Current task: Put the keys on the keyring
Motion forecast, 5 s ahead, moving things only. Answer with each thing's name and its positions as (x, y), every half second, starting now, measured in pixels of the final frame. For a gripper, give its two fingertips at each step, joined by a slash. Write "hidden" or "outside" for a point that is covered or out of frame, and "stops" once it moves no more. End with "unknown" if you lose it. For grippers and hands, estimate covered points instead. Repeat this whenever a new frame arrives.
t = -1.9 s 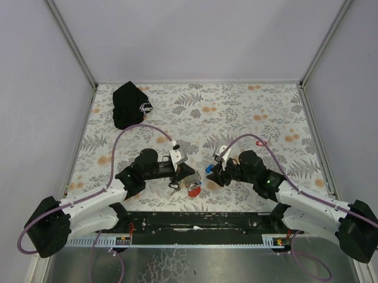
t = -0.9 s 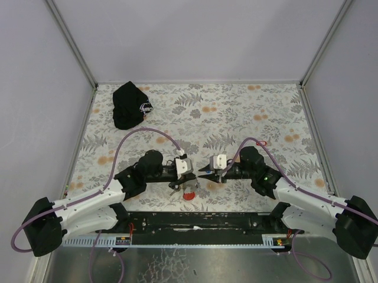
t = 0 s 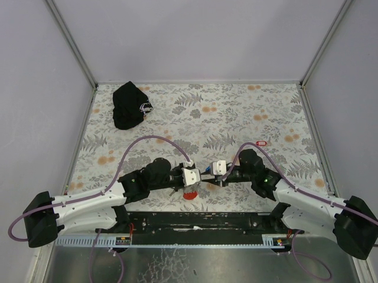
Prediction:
robot's right gripper: (201, 180)/(201, 174) (199, 178)/(199, 175) (200, 178)/(200, 178) (200, 177)/(200, 177) (203, 171)/(204, 167) (213, 162)/(216, 159) (211, 159)/(214, 158) (213, 162)/(215, 161) (213, 164)/(214, 163) (213, 163)/(213, 163) (212, 166)/(212, 166)

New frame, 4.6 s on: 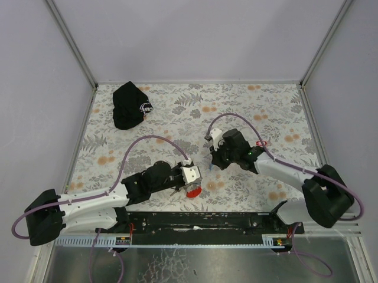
key with blue tag: (211, 166) (209, 175) (203, 181) (200, 182) stops
robot's left gripper: (197, 174)/(197, 174) (196, 177)/(196, 177) (197, 180)/(197, 180) stops
robot's right gripper: (213, 162)/(213, 162) (210, 172)/(210, 172) (205, 177)/(205, 177) (204, 179)/(204, 179) (204, 179)/(204, 179) stops

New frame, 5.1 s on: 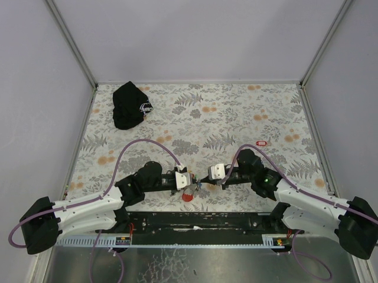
robot's left gripper: (197, 183)/(197, 183) (197, 180)/(197, 180) (197, 179)/(197, 179) (197, 179)/(197, 179) (197, 177)/(197, 177) (193, 175)/(194, 175) (188, 166)/(192, 172) (192, 171)/(195, 178) (195, 172)/(196, 175) (196, 173)/(196, 173) (194, 169)/(194, 169)
robot's right gripper: (200, 181)/(200, 181) (200, 180)/(200, 180) (200, 180)/(200, 180) (201, 179)/(201, 179) (200, 179)/(200, 179) (198, 177)/(198, 177) (198, 174)/(198, 174) (198, 173)/(198, 173) (198, 174)/(198, 174) (199, 173)/(199, 173) (199, 178)/(199, 178)

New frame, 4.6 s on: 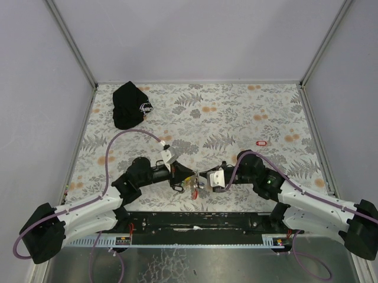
robot's left gripper: (195, 172)/(195, 172) (194, 169)/(194, 169) (194, 170)/(194, 170) (195, 170)/(195, 170) (194, 169)/(194, 169) (191, 168)/(191, 168) (187, 164)/(188, 165) (190, 163)/(193, 167) (193, 168)/(195, 171) stops
robot's right gripper: (199, 174)/(199, 174) (201, 175)/(201, 173) (198, 173)/(198, 167) (196, 169)/(196, 167) (196, 170)/(196, 170) (193, 174)/(193, 174) (195, 171)/(195, 171) (196, 170)/(196, 170) (196, 170)/(196, 170) (196, 170)/(196, 170) (198, 173)/(198, 173)

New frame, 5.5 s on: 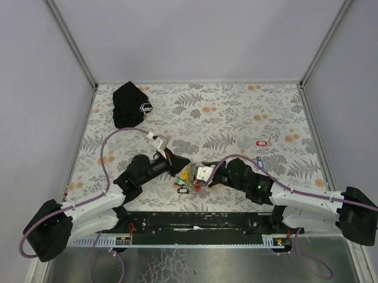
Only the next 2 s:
red-handled keyring with tagged keys: (190, 179) (189, 166) (188, 158) stops
robot's left gripper: (190, 159)/(190, 159) (186, 135)/(186, 135) (170, 129)/(177, 128) (143, 136)/(158, 136) (143, 147)/(157, 146)
robot's right gripper: (201, 167)/(202, 162) (212, 155)/(224, 144) (230, 152)/(251, 143) (244, 151)/(266, 148) (249, 153)/(270, 151)

